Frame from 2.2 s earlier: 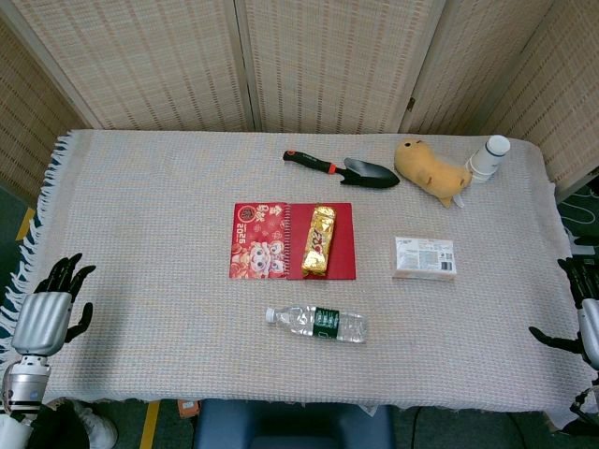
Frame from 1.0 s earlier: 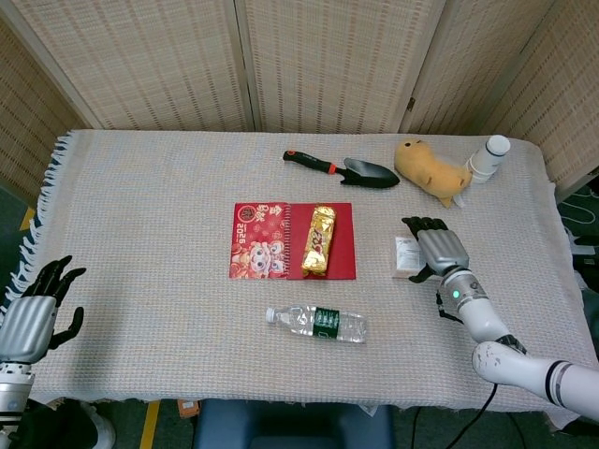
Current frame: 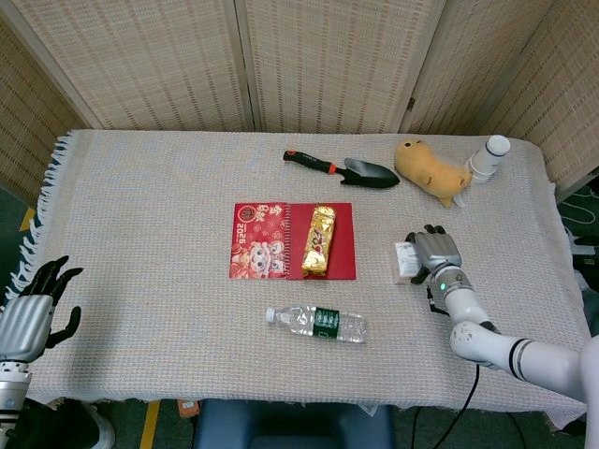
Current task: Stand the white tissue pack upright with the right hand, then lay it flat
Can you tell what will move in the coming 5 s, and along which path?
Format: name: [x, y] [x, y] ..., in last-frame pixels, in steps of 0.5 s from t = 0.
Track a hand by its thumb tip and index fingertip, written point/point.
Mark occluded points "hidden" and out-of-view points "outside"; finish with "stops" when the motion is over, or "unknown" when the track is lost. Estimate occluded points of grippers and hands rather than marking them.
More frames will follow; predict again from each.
white tissue pack: [423, 262] [416, 254] [407, 242] [411, 249] [407, 257] [413, 261] stops
left robot hand: [77, 307]/[82, 269] [76, 306]/[81, 268] [75, 306]/[81, 269] [74, 305]/[80, 268] [73, 305]/[79, 268] [74, 305]/[79, 268] [73, 305]/[77, 268] [71, 305]/[75, 268] [65, 304]/[70, 267] [60, 305]/[64, 267] [59, 307]/[62, 268]
right robot hand: [412, 282]/[407, 240] [402, 272]/[402, 233] [400, 255]/[414, 217] [409, 259]/[423, 222] [406, 268]/[418, 230] [415, 276]/[426, 236] [413, 279]/[415, 232] [420, 280]/[422, 224] [433, 281]/[430, 218] [439, 276]/[436, 211] [433, 275]/[430, 213]

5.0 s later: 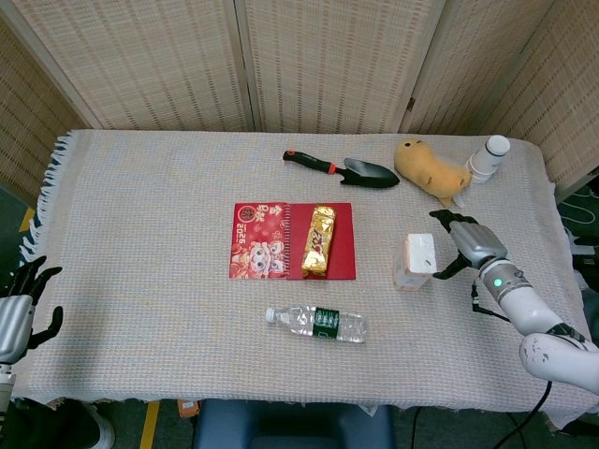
white tissue pack: [415, 262] [415, 262] [415, 262] [415, 262] [416, 257] [406, 247] [393, 242] [385, 245] [389, 253] [398, 257] [402, 256]
right robot hand: [433, 275]/[430, 213] [420, 278]/[414, 219] [416, 277]/[409, 224] [416, 276]/[411, 231] [416, 271]/[413, 229] [412, 262]/[410, 221] [404, 258]/[403, 218] [399, 260]/[397, 222] [409, 268]/[405, 232] [420, 274]/[416, 239] [424, 274]/[418, 233]

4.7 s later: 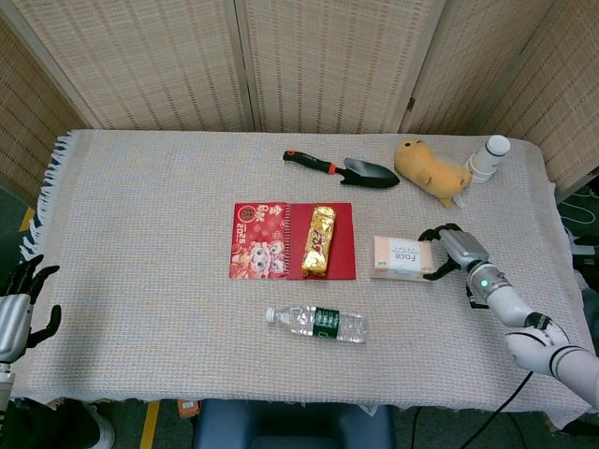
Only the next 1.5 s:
right robot hand: [423, 276]/[418, 240] [424, 273]/[418, 227] [436, 281]/[436, 223] [443, 286]/[446, 220]

